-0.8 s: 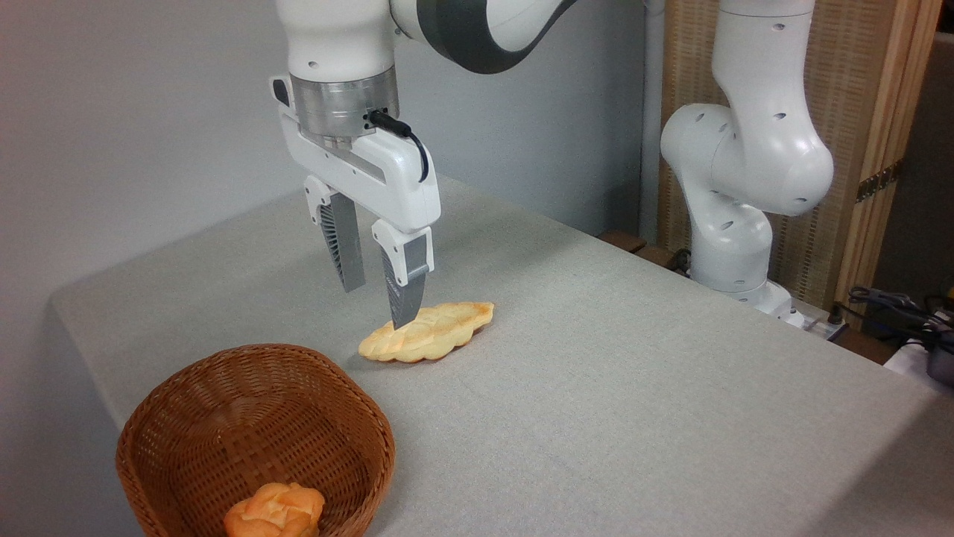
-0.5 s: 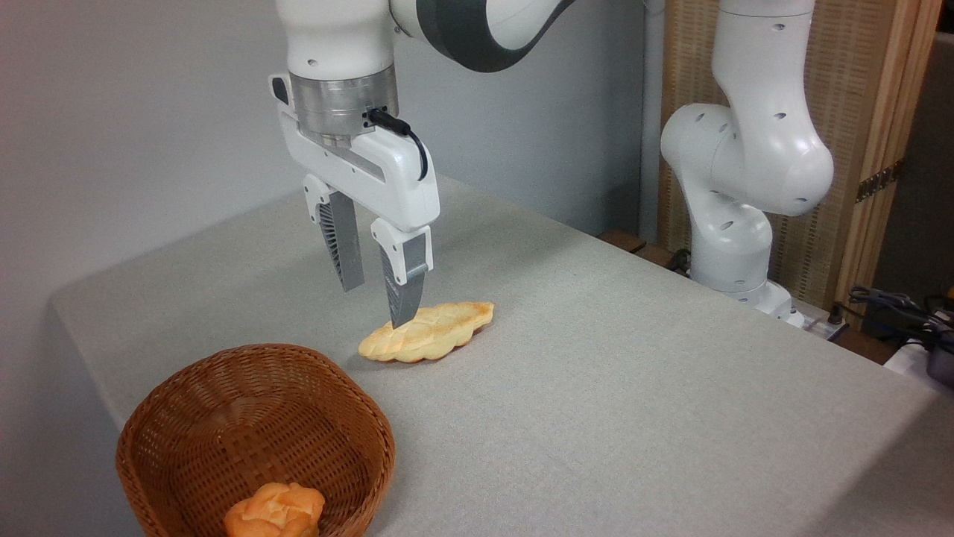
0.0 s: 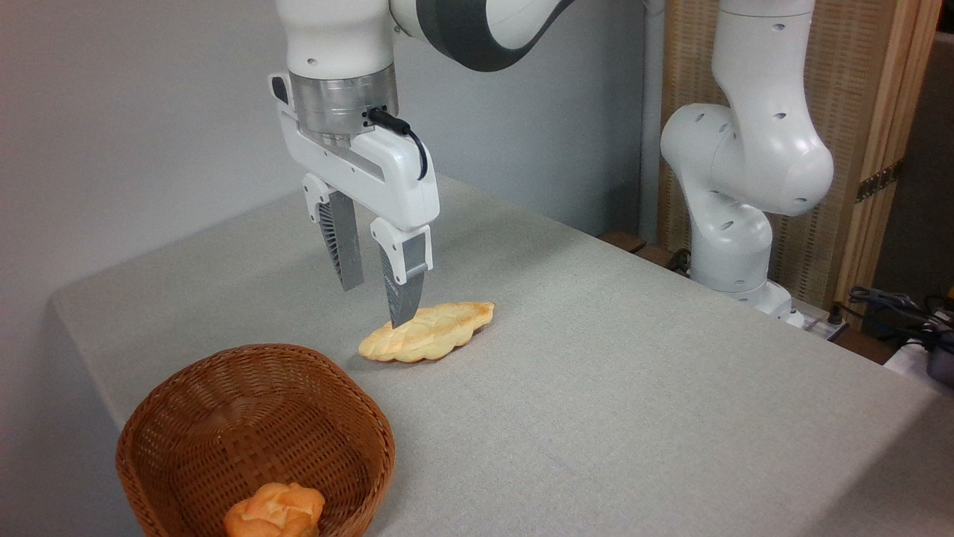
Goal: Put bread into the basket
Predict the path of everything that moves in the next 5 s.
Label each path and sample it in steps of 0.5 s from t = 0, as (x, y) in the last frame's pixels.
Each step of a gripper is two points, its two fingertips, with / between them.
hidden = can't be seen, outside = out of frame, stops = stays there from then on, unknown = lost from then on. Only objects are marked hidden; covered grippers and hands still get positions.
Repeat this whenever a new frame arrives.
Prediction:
long pale braided bread: (426, 331) (426, 331) (426, 331) (426, 331) (426, 331) (426, 331) (406, 318) (340, 310) (268, 330) (253, 348) (255, 376)
robot gripper: (352, 286)/(402, 324) (373, 293)/(416, 330) (394, 299)/(429, 335) (412, 306)/(439, 341) (414, 317)/(436, 347) (416, 328)/(434, 354) (394, 313)/(413, 337) (329, 300)/(349, 327) (259, 314)/(279, 348) (242, 327)/(265, 369) (264, 322)/(296, 365)

